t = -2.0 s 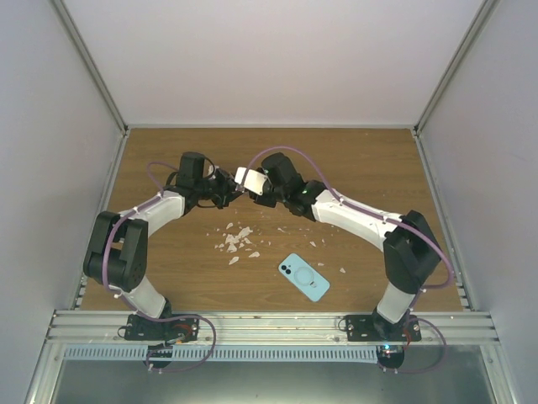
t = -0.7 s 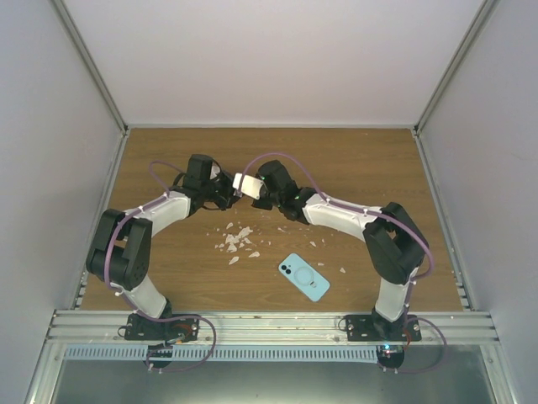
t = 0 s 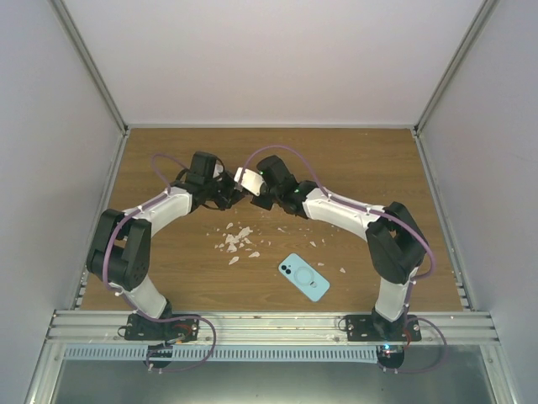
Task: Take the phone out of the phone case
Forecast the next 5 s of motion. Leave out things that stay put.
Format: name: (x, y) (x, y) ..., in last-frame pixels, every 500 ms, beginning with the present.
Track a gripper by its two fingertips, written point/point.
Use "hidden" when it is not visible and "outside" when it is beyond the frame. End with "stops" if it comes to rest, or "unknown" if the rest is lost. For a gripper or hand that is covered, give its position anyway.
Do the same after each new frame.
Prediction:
clear phone case with white ring: (236, 193) (238, 191) (238, 190) (238, 189) (241, 186) (252, 177) (257, 181) (256, 183) (269, 178) (267, 176) (265, 177)
black phone: (240, 194) (241, 191) (249, 183) (261, 170) (275, 161) (293, 169) (289, 178) (285, 186) (306, 190) (306, 201) (305, 206)
robot's left gripper: (247, 192)/(248, 191) (246, 190)/(247, 189) (246, 188)/(247, 186) (233, 200)/(234, 198) (237, 193)/(238, 192) (251, 189)/(252, 188) (252, 192)/(254, 191) (251, 193)/(253, 192) (265, 188)/(266, 187) stops
robot's right gripper: (252, 186)/(253, 184) (253, 185)/(254, 183) (254, 181)/(255, 179) (273, 159)/(275, 157) (285, 161)/(287, 160) (302, 168)/(303, 166) (296, 173)/(297, 172) (288, 180)/(289, 178) (311, 191)/(312, 189) (304, 213)/(307, 208) (298, 228)/(305, 214)

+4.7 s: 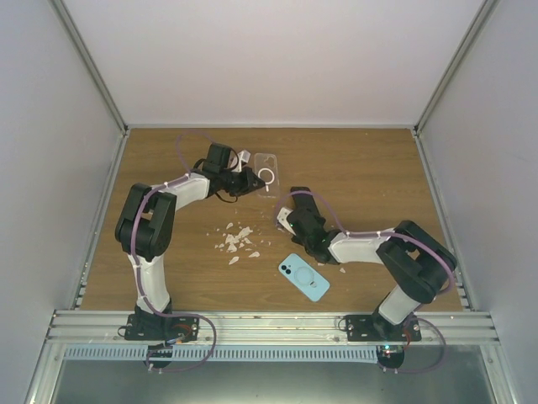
clear phone case with white ring: (266, 175) (264, 178) (256, 179) (237, 179) (218, 188) (213, 200) stops
robot's left gripper: (263, 185)/(264, 185) (262, 188)/(263, 187) (257, 190)/(258, 189) (234, 194)/(235, 193) (212, 198)/(214, 198) (204, 209)/(209, 207) (194, 205)/(213, 202) (211, 185)/(227, 196) (268, 216)/(263, 244) (297, 249)/(280, 275) (301, 252)/(283, 276)
robot's right gripper: (302, 221)/(305, 214) (296, 230)/(306, 211) (289, 218)/(307, 193) (298, 210)/(319, 191) (302, 210)/(325, 195) (302, 210)/(324, 195) (302, 212)/(322, 193) (309, 200)/(328, 184) (317, 194)/(336, 182) (326, 192)/(346, 182) (326, 194)/(346, 186)

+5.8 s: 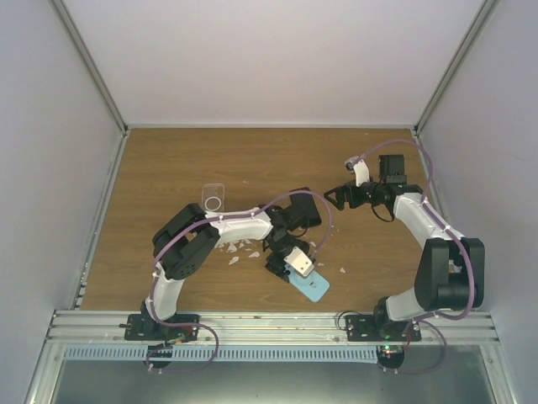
light blue phone case: (303, 277) (299, 265) (292, 245) (288, 228) (291, 203) (298, 174) (306, 145) (306, 133) (292, 147) (282, 158) (279, 161)
phone with glossy black screen: (303, 277) (299, 265) (292, 245) (288, 228) (291, 203) (298, 174) (306, 145) (306, 133) (292, 146) (282, 158) (279, 161)
robot's left gripper: (304, 262)/(288, 282) (296, 255)/(280, 276) (283, 226)/(272, 249) (283, 212)/(273, 237) (276, 197)/(269, 225) (259, 160)/(269, 194) (227, 109)/(252, 125) (221, 122)/(235, 119) (227, 147)/(233, 136) (242, 160)/(244, 148) (256, 162)/(258, 155)
robot's right gripper: (325, 195)/(345, 187) (320, 201)/(336, 190) (299, 225)/(307, 215) (291, 232)/(294, 226) (292, 222)/(292, 222) (298, 199)/(299, 197) (318, 159)/(320, 156) (326, 137)/(328, 133) (302, 151)/(302, 149) (294, 159)/(294, 156) (293, 162)/(292, 160)

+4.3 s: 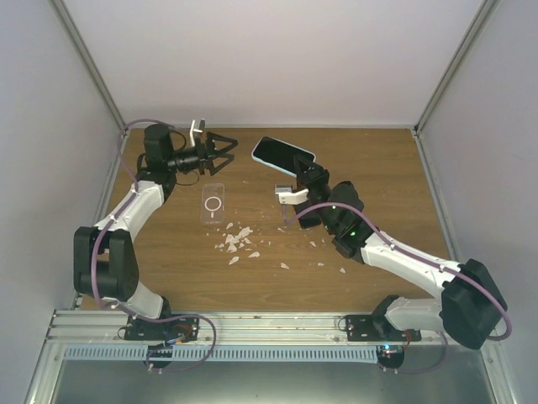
light blue phone case: (283, 157) (280, 161) (279, 162) (270, 161) (263, 161) (266, 158) (277, 176) (284, 198) (287, 199) (291, 174) (298, 151)
phone with glossy black screen: (283, 157) (280, 161) (279, 162) (270, 161) (263, 161) (266, 158) (277, 176) (284, 198) (287, 199) (291, 174) (298, 151)
robot's left gripper: (233, 157)/(237, 143) (251, 160)/(253, 152) (258, 160)/(258, 158) (249, 157)/(249, 155) (242, 156)/(243, 155) (246, 148)/(247, 148) (258, 159)/(258, 161) (273, 190)/(273, 192) (276, 194)/(276, 197) (272, 161)/(272, 176) (259, 144)/(260, 158)
robot's right gripper: (297, 158)/(297, 156) (293, 162)/(293, 160) (291, 164)/(291, 161) (293, 172)/(293, 155) (290, 205)/(291, 173) (289, 196)/(299, 162) (289, 190)/(294, 168) (285, 196)/(287, 183) (283, 201)/(284, 199) (287, 181)/(288, 179) (303, 140)/(303, 138)

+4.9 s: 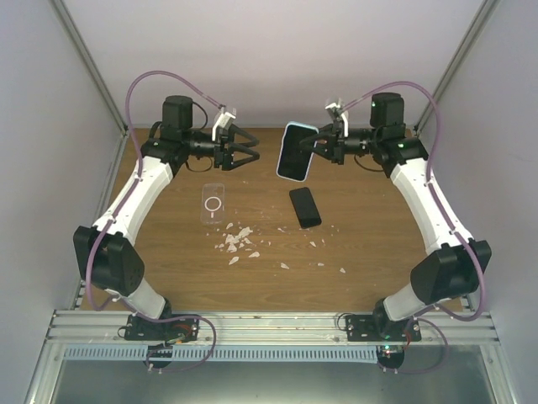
robot's left gripper: (258, 142)/(259, 156) (271, 161)/(271, 174) (270, 163)/(272, 173) (271, 162)/(273, 171) (268, 160)/(273, 167) (273, 165)/(273, 173) (271, 159)/(274, 165) (275, 164)/(277, 171) (274, 162)/(276, 166) (269, 160)/(270, 164) (266, 164)/(268, 168)
robot's right gripper: (301, 143)/(302, 141) (303, 136)/(303, 135) (305, 138)/(305, 137) (305, 139)/(305, 138) (306, 138)/(306, 137) (306, 138)/(306, 137) (307, 136)/(307, 136) (306, 137)/(307, 137) (307, 137)/(307, 137) (311, 139)/(310, 138) (312, 146)/(311, 145)

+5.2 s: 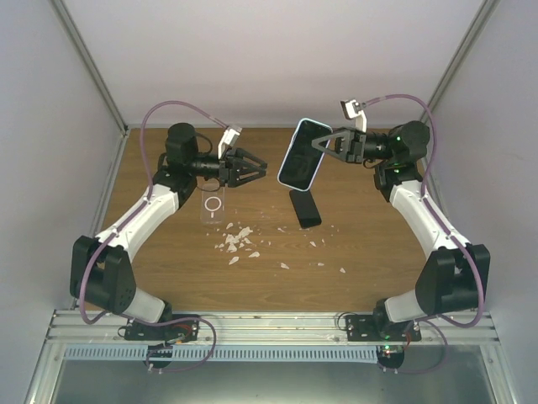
light blue phone case: (304, 155) (304, 154) (304, 154) (303, 154) (300, 154) (288, 161) (285, 164) (289, 164) (289, 165) (283, 171) (278, 171)
phone with glossy black screen: (304, 155) (304, 154) (304, 154) (303, 154) (300, 155) (288, 163) (285, 167) (288, 166) (289, 167) (283, 171) (278, 170)
robot's left gripper: (266, 166)/(265, 173) (278, 166)/(276, 175) (278, 167)/(278, 174) (278, 167)/(279, 172) (280, 167)/(280, 171) (282, 165)/(283, 170) (283, 162)/(283, 169) (282, 165)/(282, 171) (284, 174)/(284, 174) (279, 182)/(280, 182) (273, 177)/(273, 176)
robot's right gripper: (313, 143)/(312, 142) (311, 142)/(311, 142) (312, 142)/(311, 141) (312, 144)/(311, 143) (306, 145)/(305, 145) (290, 155)/(290, 153) (288, 157)/(288, 155) (295, 152)/(295, 151) (295, 154)/(295, 153) (303, 143)/(303, 144) (302, 145)/(311, 133)

